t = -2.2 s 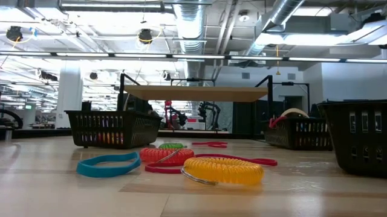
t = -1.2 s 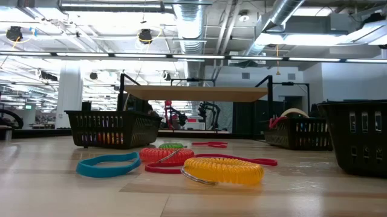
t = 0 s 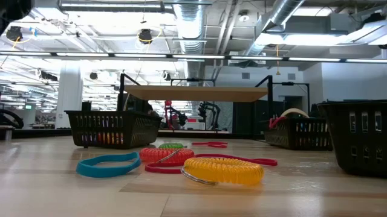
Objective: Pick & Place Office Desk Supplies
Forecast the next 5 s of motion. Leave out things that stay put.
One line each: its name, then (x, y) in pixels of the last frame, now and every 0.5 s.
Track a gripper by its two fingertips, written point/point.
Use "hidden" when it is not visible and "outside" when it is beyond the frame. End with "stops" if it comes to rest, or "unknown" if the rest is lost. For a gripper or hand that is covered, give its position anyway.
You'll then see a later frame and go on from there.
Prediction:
robot's left gripper: outside outside outside outside outside outside (177, 20)/(177, 20) (187, 84)/(179, 85) (197, 95)/(172, 99) (185, 144)/(160, 151) (165, 170)/(152, 172)
robot's right gripper: outside outside outside outside outside outside outside outside/(269, 1) stops

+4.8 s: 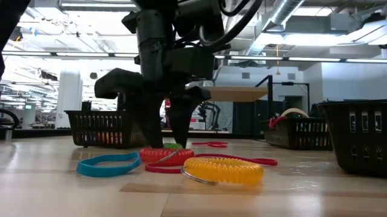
green spiral wrist coil: (172, 146) (181, 109) (167, 72) (135, 101) hidden hidden hidden hidden hidden hidden hidden
red spiral wrist coil: (166, 156) (166, 156) (166, 156) (166, 156) (166, 156) (161, 156) (133, 154) (105, 153) (99, 153) (100, 143) (183, 68)
robot's left gripper: (179, 156)/(157, 160) (199, 133)/(198, 133) (152, 61)/(152, 60) (135, 80)/(131, 69) (196, 40)/(194, 10) (186, 149)/(177, 136) (170, 175)/(167, 175) (196, 95)/(194, 94) (152, 115)/(116, 104) (93, 171)/(66, 174) (166, 71)/(166, 71)

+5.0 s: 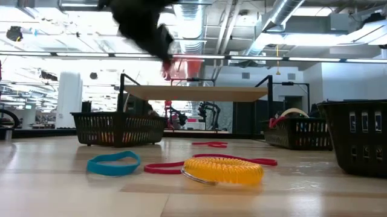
red spiral wrist coil: (183, 68) (122, 68) (134, 124) stops
yellow spiral wrist coil: (223, 171) (223, 171) (223, 171) (223, 171) (223, 171) (233, 184) (236, 181) (204, 195) stops
robot's left gripper: (166, 71)/(166, 71) (120, 63)/(118, 59) (195, 13)/outside (222, 41)/(212, 18) (229, 130)/(215, 113) (208, 185)/(176, 177) (188, 201)/(181, 199) (227, 135)/(227, 135) (185, 38)/(185, 38) outside outside
robot's right gripper: outside outside outside outside/(269, 4) outside/(269, 10) outside/(269, 10) outside/(270, 7) outside outside outside outside/(121, 3)

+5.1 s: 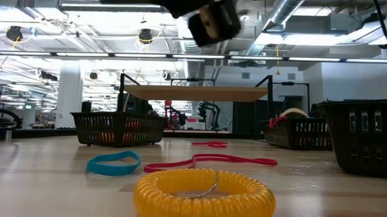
yellow spiral wrist coil: (204, 195) (204, 195) (155, 138) (106, 81) (106, 34) (123, 55) hidden hidden hidden hidden hidden
robot's left gripper: outside outside outside outside outside outside outside outside outside (112, 91)/(92, 85) (128, 177)/(70, 186)
robot's right gripper: outside/(109, 7) (142, 88)/(210, 116) (228, 192)/(285, 193) (197, 207)/(201, 208) (122, 11)/(122, 11) (141, 59)/(142, 59) (117, 49)/(135, 68) outside outside outside outside

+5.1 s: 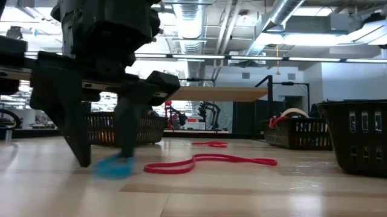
blue rubber band: (114, 166) (164, 54) hidden hidden hidden hidden hidden hidden (288, 83) (292, 82) (288, 81)
robot's left gripper: (122, 178)/(81, 185) (164, 65)/(164, 65) outside outside outside outside outside (113, 33)/(112, 30) (113, 21)/(111, 13) (117, 12)/(114, 3) outside
robot's right gripper: outside outside outside outside outside outside outside outside (276, 73)/(276, 73) (302, 87)/(302, 86) (296, 83)/(305, 84)

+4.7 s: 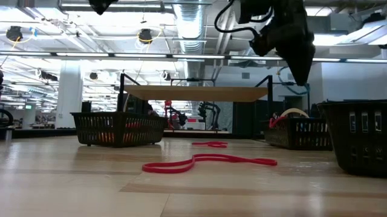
blue rubber band: (294, 81) (285, 80) hidden hidden hidden hidden hidden hidden hidden hidden hidden
robot's left gripper: (118, 2)/outside outside outside outside (168, 38)/(161, 25) (196, 121)/(195, 125) (214, 131)/(214, 135) (204, 152)/(204, 153) (222, 59)/(222, 59) outside outside
robot's right gripper: (300, 87)/(302, 87) (288, 81)/(313, 82) (301, 92)/(335, 83) (278, 85)/(313, 87) outside outside outside outside outside outside outside

